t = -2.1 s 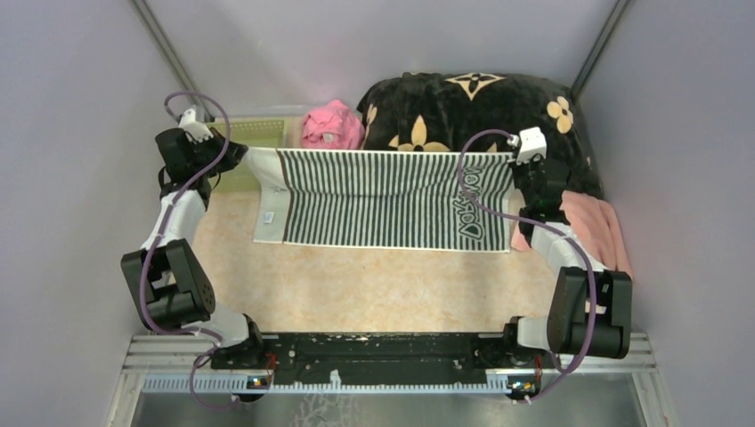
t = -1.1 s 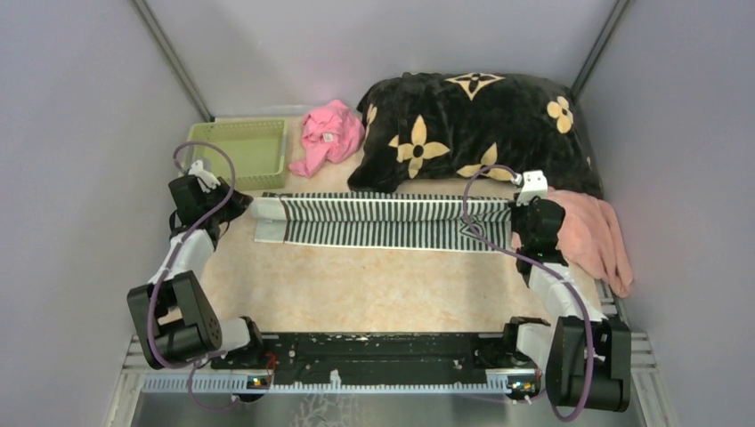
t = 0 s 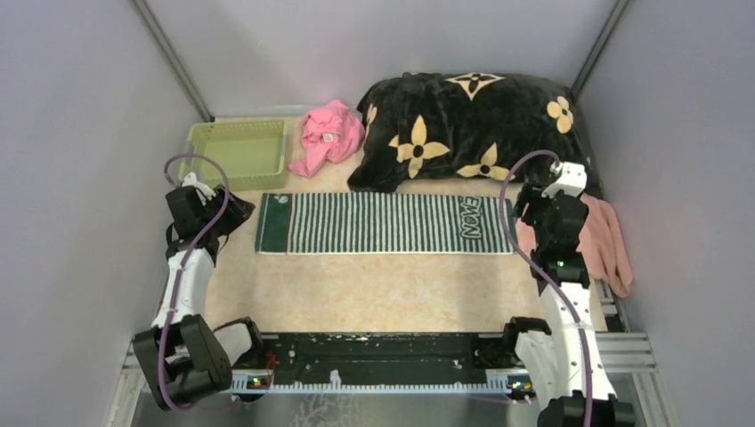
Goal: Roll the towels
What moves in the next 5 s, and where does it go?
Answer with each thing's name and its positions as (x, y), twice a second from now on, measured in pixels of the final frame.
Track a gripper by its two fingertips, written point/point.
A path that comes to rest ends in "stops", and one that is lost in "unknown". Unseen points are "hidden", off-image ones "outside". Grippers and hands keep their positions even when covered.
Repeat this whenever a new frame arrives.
robot's left gripper: (243, 213)/(254, 205) (281, 213)/(293, 206) (256, 244)/(269, 234) (240, 242)/(258, 227) (253, 258)/(262, 248) (254, 256)/(257, 253) (246, 249)/(246, 249) (243, 253)/(243, 253) (242, 253)/(242, 253) (238, 244)/(238, 244) (232, 204)/(232, 204)
robot's right gripper: (521, 194)/(548, 199) (486, 215)/(507, 225) (483, 237)/(504, 250) (502, 237)/(528, 254) (502, 239)/(527, 256) (502, 236)/(527, 253) (505, 248)/(529, 264) (506, 262)/(519, 271) (506, 268)/(513, 275) (510, 268)/(511, 268) (517, 221)/(518, 221)

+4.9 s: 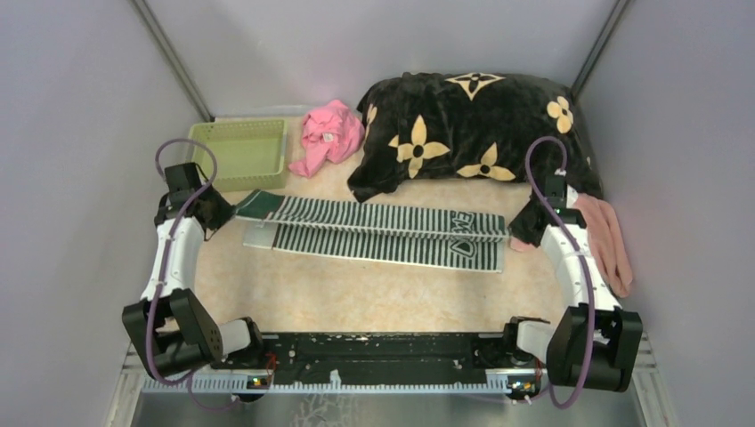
green and white striped towel: (374, 232) (377, 222) (380, 214) (379, 216) (376, 225) (376, 228) (376, 231) (378, 235) (379, 238) (378, 239) (373, 239)
robot's left gripper: (232, 214)/(232, 214) (242, 166)/(242, 166) (245, 154)/(245, 154) (250, 174)/(250, 174) (248, 210)/(248, 210) (240, 221)/(240, 221) (246, 238)/(246, 238) (241, 234)/(241, 234) (245, 248)/(245, 248) (242, 248)/(242, 248) (236, 249)/(236, 249)
robot's right gripper: (516, 233)/(516, 234) (513, 180)/(513, 180) (523, 179)/(523, 179) (517, 182)/(518, 183) (507, 229)/(508, 229) (512, 245)/(513, 245) (509, 266)/(510, 267) (518, 256)/(519, 257) (519, 271)/(519, 271) (513, 277)/(514, 278) (510, 271)/(511, 272)

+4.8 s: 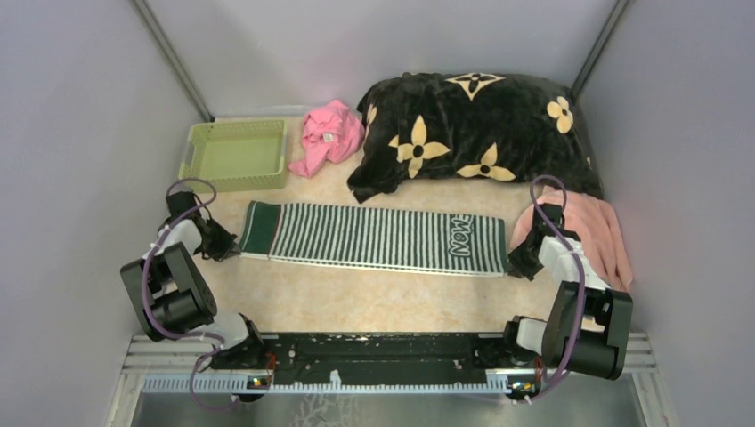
robot's left gripper: (238, 251)/(238, 251) (234, 249)/(234, 249) (234, 255)/(234, 255) (222, 257)/(231, 246) (255, 210)/(265, 204) (262, 212)/(265, 209) (243, 217)/(255, 206) (247, 225)/(261, 216) (250, 243)/(266, 233) (241, 226)/(263, 217) (239, 225)/(262, 217)
robot's right gripper: (510, 272)/(511, 273) (512, 266)/(513, 267) (507, 277)/(509, 279) (504, 260)/(518, 275) (484, 212)/(496, 222) (477, 216)/(487, 226) (482, 209)/(494, 218) (475, 214)/(486, 220) (490, 217)/(502, 223) (498, 223)/(512, 227) (495, 241)/(507, 245)

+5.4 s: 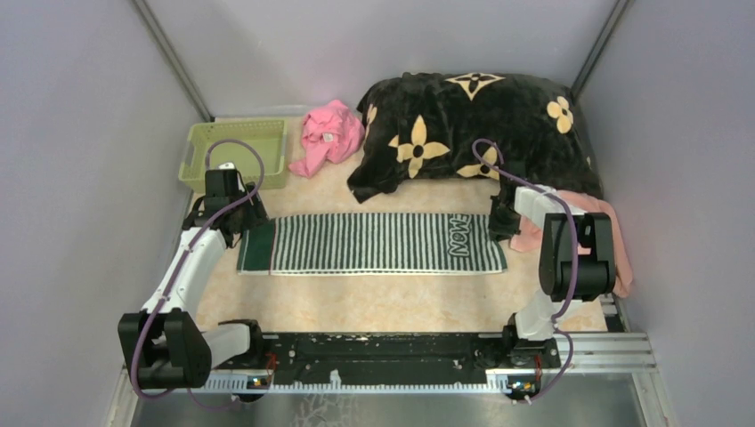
green and white striped towel: (372, 244) (382, 243) (427, 236) (399, 237) (387, 237) (382, 238) (376, 239) stops
robot's left gripper: (239, 225)/(263, 216) (244, 224)/(267, 215) (257, 227)/(279, 219) (294, 237)/(307, 230) (310, 246)/(314, 243) (314, 246)/(316, 245) (314, 246)/(315, 245) (305, 248)/(312, 244) (295, 230)/(309, 224) (322, 254)/(334, 249) (319, 225)/(330, 218)
robot's right gripper: (492, 242)/(495, 242) (500, 228)/(502, 229) (548, 203)/(550, 203) (425, 203)/(426, 203) (363, 213)/(364, 213) (333, 217)/(334, 217) (324, 222)/(325, 222) (315, 228)/(327, 231) (377, 214)/(392, 220) (411, 244)/(424, 251) (413, 206)/(424, 211)

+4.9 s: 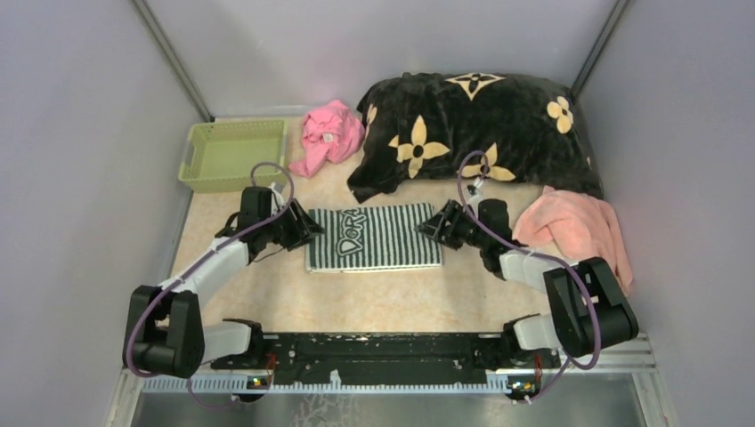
green and white striped towel: (373, 238) (373, 238) (365, 246) (352, 259) (352, 263) (365, 258) (378, 255) stops
robot's left gripper: (314, 238)/(325, 230) (320, 221)/(327, 215) (319, 221)/(328, 214) (306, 214)/(323, 206) (289, 261)/(309, 249) (322, 236)/(339, 228) (368, 214)/(387, 214) (344, 203)/(365, 204) (360, 235)/(376, 235) (326, 214)/(347, 210) (306, 255)/(329, 246)
robot's right gripper: (416, 227)/(428, 233) (407, 202)/(417, 209) (414, 215)/(424, 221) (389, 273)/(404, 273) (396, 259)/(415, 255) (390, 282)/(407, 277) (390, 294)/(409, 291) (402, 270)/(419, 266) (383, 276)/(397, 271) (362, 290)/(378, 278) (378, 317)/(388, 303)

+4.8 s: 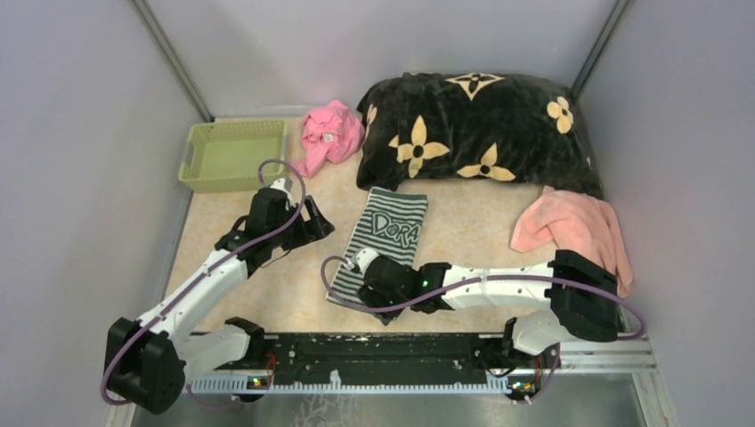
robot's left gripper: (309, 236)/(333, 227) (312, 280)/(333, 268) (308, 289)/(329, 276) (310, 296)/(327, 280) (322, 300)/(331, 290) (315, 289)/(323, 281) (310, 281)/(315, 276) (312, 274)/(312, 274) (305, 271)/(315, 265) (297, 265)/(315, 254) (306, 287)/(322, 278)
robot's right gripper: (375, 312)/(386, 298) (380, 321)/(389, 307) (373, 310)/(374, 309) (353, 308)/(354, 307) (347, 307)/(348, 307) (345, 308)/(346, 308) (343, 309)/(345, 308) (340, 310)/(341, 309) (347, 308)/(348, 308) (350, 302)/(351, 302) (352, 302)/(353, 302)

